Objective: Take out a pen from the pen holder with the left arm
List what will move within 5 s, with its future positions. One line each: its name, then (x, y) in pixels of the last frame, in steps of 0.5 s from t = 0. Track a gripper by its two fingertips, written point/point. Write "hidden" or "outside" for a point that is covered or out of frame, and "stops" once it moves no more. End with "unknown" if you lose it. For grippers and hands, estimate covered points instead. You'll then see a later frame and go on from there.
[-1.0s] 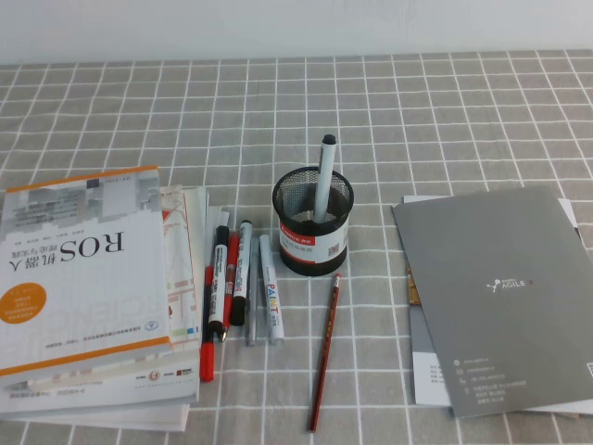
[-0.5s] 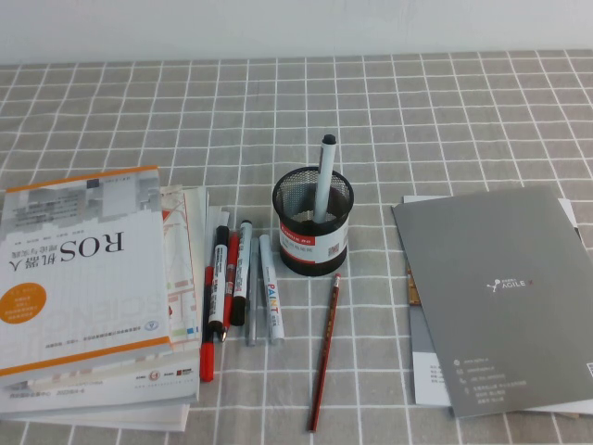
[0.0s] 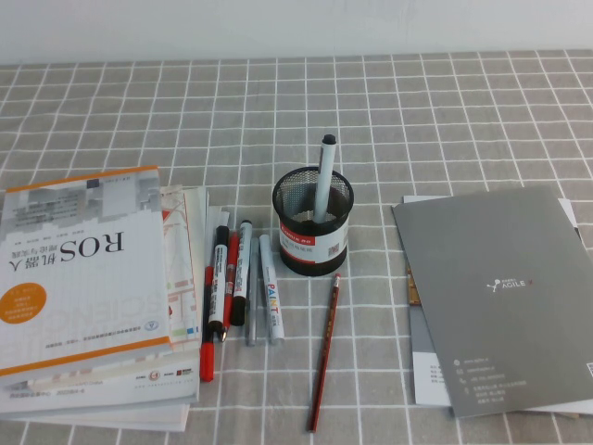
white marker with black cap: (323, 193) (323, 193) (323, 193) (323, 193) (323, 193) (323, 193) (323, 193) (322, 193) (307, 131) (246, 138) (188, 261)
black robot gripper: outside outside outside (2, 210)/(44, 213) (145, 163)/(188, 167) (289, 117)/(332, 121) (298, 135)/(347, 143) (319, 142)/(337, 145) (305, 76)/(326, 80) (244, 76)/(267, 79) (185, 203)/(206, 206)

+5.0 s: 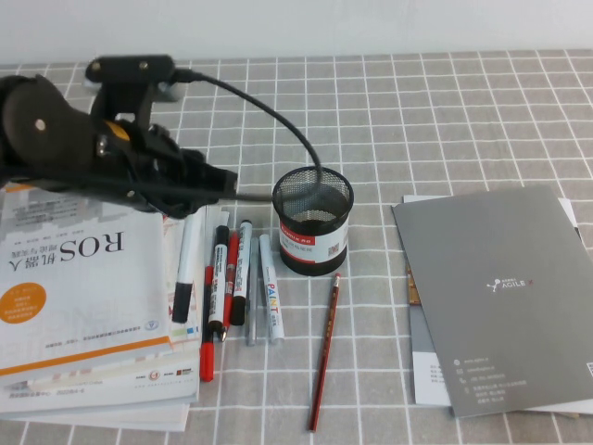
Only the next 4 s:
white marker with black cap: (188, 261) (213, 280) (232, 284) stops
black robot gripper: (185, 203)/(206, 206) (204, 224)/(224, 224) (214, 217)/(243, 216) (154, 221)/(205, 219) (37, 265)/(115, 258) (16, 374)/(101, 360) (5, 433)/(78, 419) outside outside

